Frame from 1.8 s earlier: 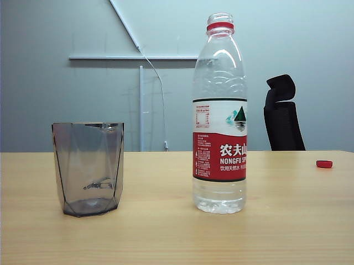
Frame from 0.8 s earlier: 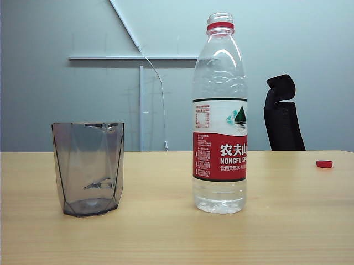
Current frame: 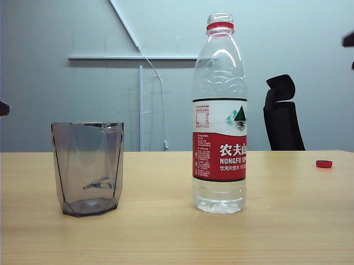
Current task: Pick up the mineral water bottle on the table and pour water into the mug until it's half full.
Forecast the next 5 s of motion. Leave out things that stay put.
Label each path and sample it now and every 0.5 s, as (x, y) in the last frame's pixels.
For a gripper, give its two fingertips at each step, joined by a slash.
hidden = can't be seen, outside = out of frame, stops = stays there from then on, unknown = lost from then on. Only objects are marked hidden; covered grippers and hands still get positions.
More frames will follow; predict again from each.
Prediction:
clear water bottle with red label: (220, 115) (220, 115) (220, 115) (220, 115) (216, 115) (212, 112) (206, 94) (190, 95) (179, 104) (173, 107) (169, 107)
robot's right gripper: (348, 37)/outside (311, 35)/(346, 75) (256, 102)/(305, 111) (213, 120)/(259, 129) (183, 134)/(230, 141) (186, 132)/(222, 137) (193, 130)/(215, 130) (182, 124)/(198, 111) (183, 134)/(193, 115) (183, 140)/(190, 118) (178, 133)/(184, 112)

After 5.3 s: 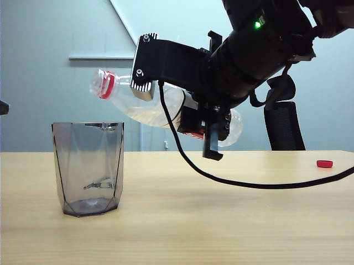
clear water bottle with red label: (169, 106) (174, 106) (174, 104) (174, 103) (174, 103) (175, 104) (176, 104) (175, 94) stops
robot's right gripper: (180, 130)/(183, 107) (186, 128)/(186, 105) (188, 123)/(188, 100) (188, 122)/(187, 99) (189, 122)/(186, 99) (190, 122)/(187, 98) (191, 121)/(188, 98) (189, 111)/(187, 88) stops

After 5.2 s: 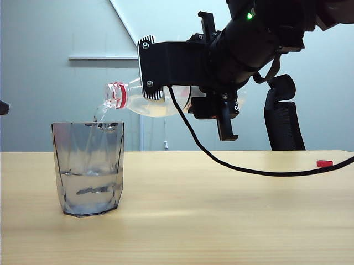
clear water bottle with red label: (176, 95) (176, 95) (176, 95) (177, 96) (179, 90) (204, 102) (229, 112) (224, 110) (209, 114) stops
robot's right gripper: (191, 112)/(188, 89) (191, 112)/(188, 89) (190, 112)/(188, 90) (188, 117)/(191, 95) (182, 113)/(196, 98) (172, 106)/(193, 104) (210, 125)/(233, 131) (204, 124)/(226, 130) (178, 135)/(219, 140) (175, 80)/(221, 96) outside

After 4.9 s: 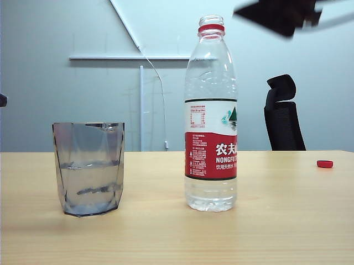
robot's right gripper: outside/(237, 8) outside outside outside outside outside outside outside outside outside outside

